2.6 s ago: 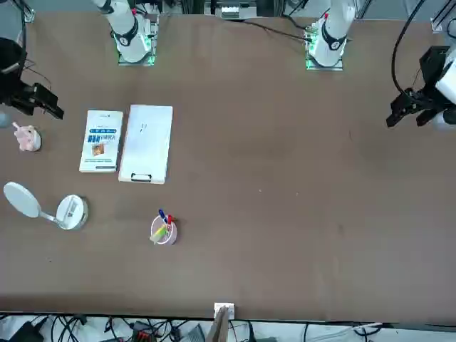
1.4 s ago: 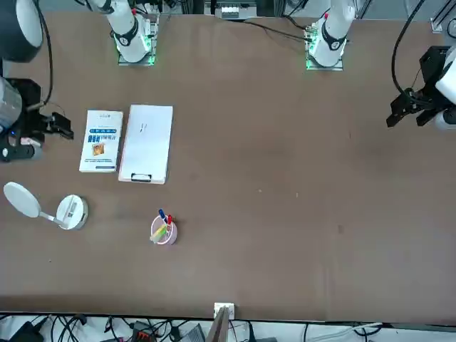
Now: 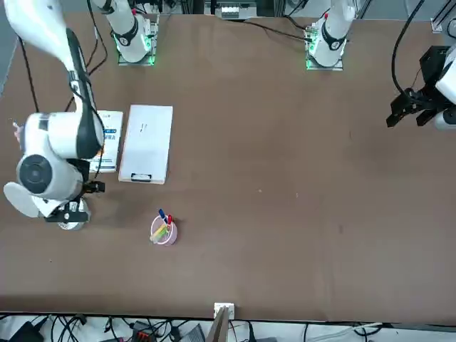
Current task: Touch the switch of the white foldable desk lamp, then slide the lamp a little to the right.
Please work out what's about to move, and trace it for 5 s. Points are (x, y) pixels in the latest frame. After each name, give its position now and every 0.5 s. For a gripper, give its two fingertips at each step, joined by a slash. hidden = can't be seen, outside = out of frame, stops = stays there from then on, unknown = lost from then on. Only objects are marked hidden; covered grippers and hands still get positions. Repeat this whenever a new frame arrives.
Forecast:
left gripper: (90, 200)/(63, 203) (86, 201)/(66, 203) (83, 202)/(69, 204) (80, 204)/(73, 204) (79, 206)/(75, 206) (80, 208)/(76, 209) (81, 209)/(77, 210) (82, 209)/(78, 210) (82, 209)/(78, 210) (82, 209)/(78, 210) (81, 206)/(76, 208)

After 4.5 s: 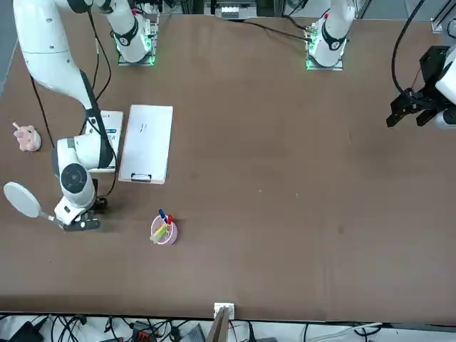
left gripper: (82, 209)/(78, 210) (81, 206)/(76, 208) (76, 203)/(70, 209) (71, 202)/(62, 212) (65, 196)/(56, 216) (62, 195)/(55, 219) (64, 196)/(59, 222) (67, 197)/(62, 224) stops

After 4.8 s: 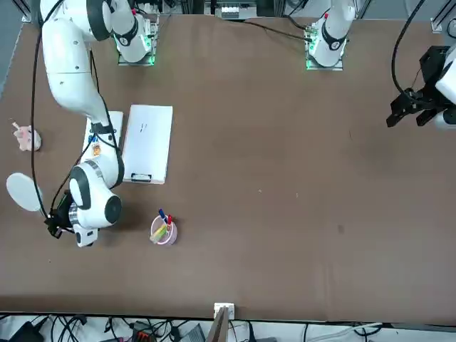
white foldable desk lamp: (47, 204) (43, 199) (35, 187) (30, 176) (31, 170) (30, 170) (33, 169) (35, 169) (37, 172) stops
left gripper: (69, 200)/(60, 223) (65, 198)/(55, 221) (57, 188)/(45, 210) (55, 180)/(39, 200) (58, 177)/(39, 194) (58, 177)/(38, 194) (59, 177)/(40, 194) (61, 177)/(42, 195) (62, 176)/(42, 197) stops

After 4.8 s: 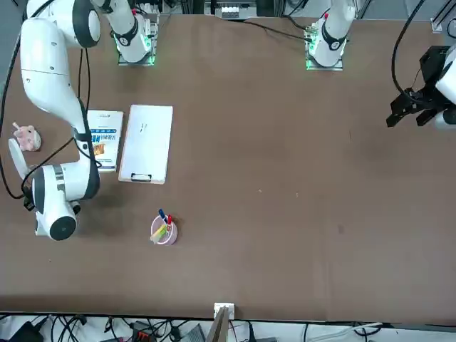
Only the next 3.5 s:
left gripper: (64, 175)/(41, 199) (67, 176)/(45, 200) (73, 178)/(54, 202) (85, 165)/(65, 187) (100, 135)/(73, 152) (96, 119)/(65, 132) (85, 110)/(52, 118) (76, 103)/(42, 108)

